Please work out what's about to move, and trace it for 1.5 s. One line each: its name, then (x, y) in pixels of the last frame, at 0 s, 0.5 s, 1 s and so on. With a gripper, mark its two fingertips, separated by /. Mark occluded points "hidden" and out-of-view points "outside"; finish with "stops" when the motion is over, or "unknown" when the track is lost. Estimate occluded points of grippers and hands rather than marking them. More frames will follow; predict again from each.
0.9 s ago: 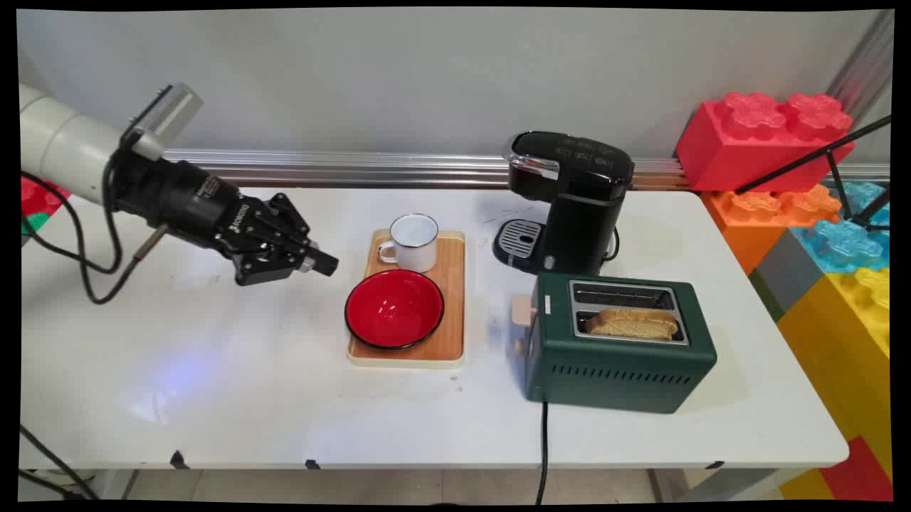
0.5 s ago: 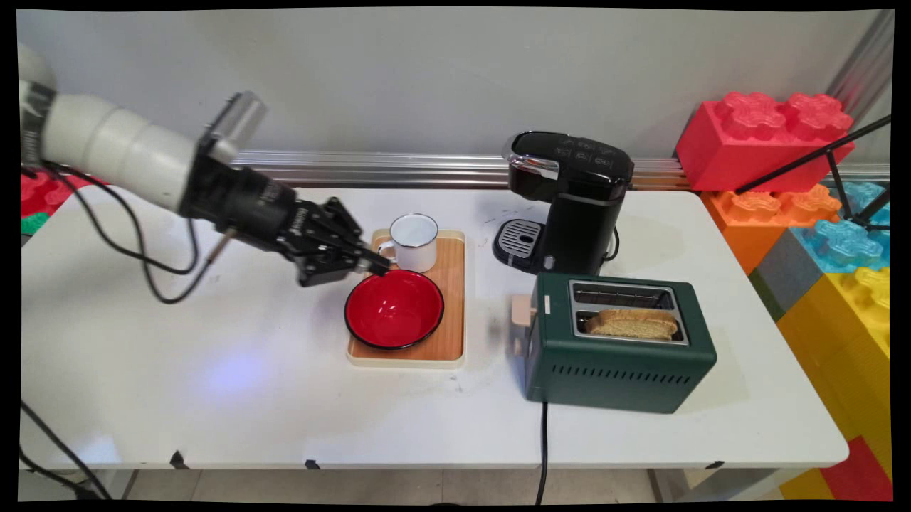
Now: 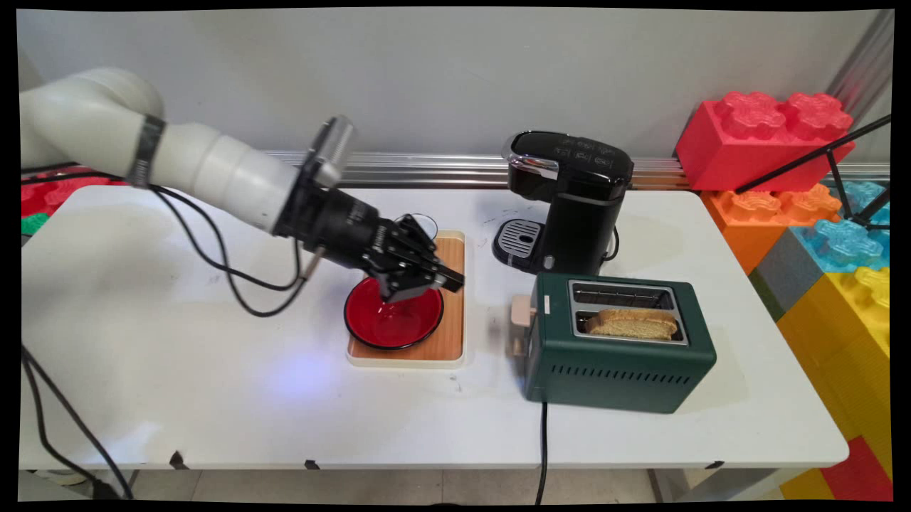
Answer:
robot gripper: (463, 280)/(460, 287) (507, 287)/(504, 294) (524, 295)/(521, 302) (530, 303)/(527, 311)

